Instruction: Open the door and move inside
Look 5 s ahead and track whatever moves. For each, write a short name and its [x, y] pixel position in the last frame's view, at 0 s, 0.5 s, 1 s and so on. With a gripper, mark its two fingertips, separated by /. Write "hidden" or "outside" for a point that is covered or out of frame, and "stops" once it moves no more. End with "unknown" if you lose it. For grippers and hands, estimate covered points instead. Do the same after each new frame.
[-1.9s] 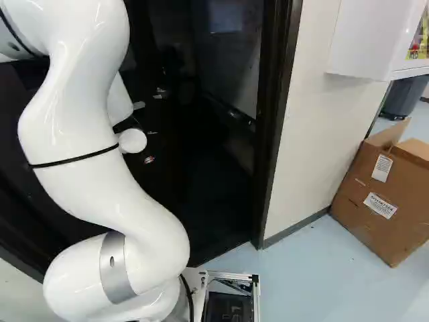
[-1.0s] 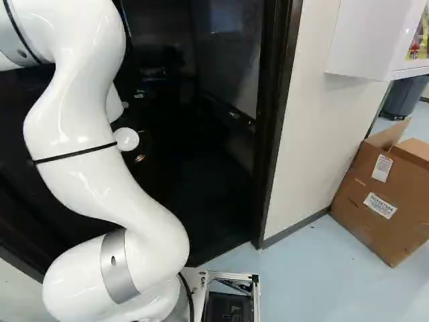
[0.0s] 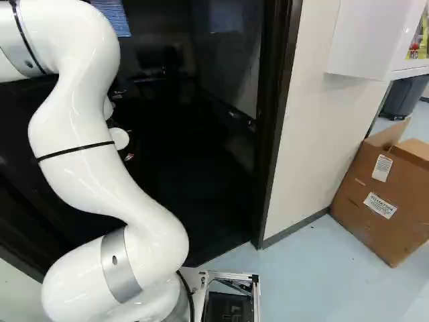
dark brown door: [72, 123] [67, 123] [62, 125] [58, 126] [54, 127] [51, 130] [48, 133] stops
black robot gripper: [113, 119]/[131, 118] [106, 120]/[125, 119] [101, 121]/[119, 119] [95, 121]/[113, 120] [89, 122]/[107, 121] [85, 123]/[102, 122] [80, 124]/[98, 123] [85, 124]/[102, 123] [89, 124]/[108, 122] [99, 123]/[117, 122] [109, 122]/[127, 121]

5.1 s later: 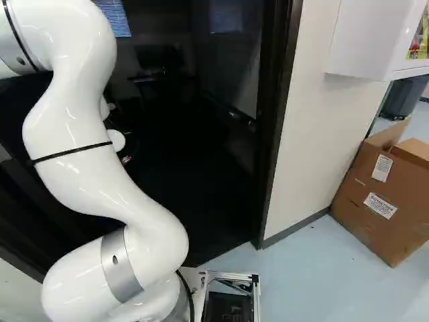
black robot gripper: [111, 122]/[129, 121] [120, 122]/[139, 121] [129, 123]/[149, 122] [135, 124]/[157, 123] [143, 126]/[166, 125] [153, 128]/[176, 126] [162, 129]/[186, 128] [170, 131]/[196, 129] [178, 133]/[204, 132] [181, 134]/[208, 133] [181, 134]/[208, 133]

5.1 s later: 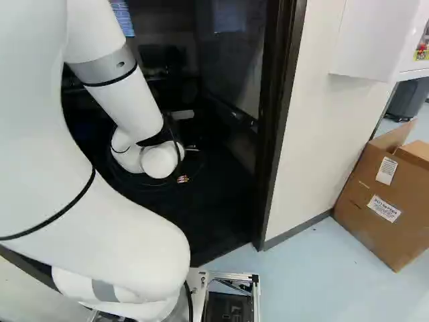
dark brown door: [47, 138] [45, 142] [45, 147] [50, 150] [56, 152] [64, 152] [66, 155] [63, 161] [60, 167] [55, 176] [50, 187]

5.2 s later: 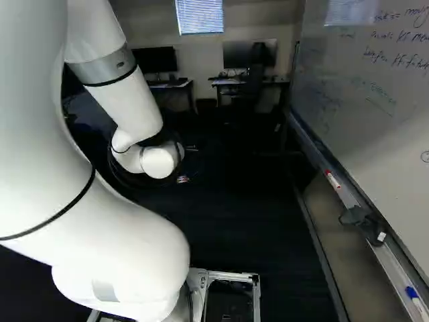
dark brown door: [48, 191] [42, 205] [38, 221] [35, 236] [32, 252] [30, 267] [27, 278] stops
black robot gripper: [181, 134]/[208, 133] [181, 134]/[208, 133] [181, 134]/[208, 133] [181, 134]/[208, 133] [181, 134]/[208, 133] [181, 134]/[208, 133] [181, 134]/[208, 133] [181, 134]/[208, 133] [182, 136]/[209, 135] [185, 142]/[214, 142] [188, 148]/[219, 148]

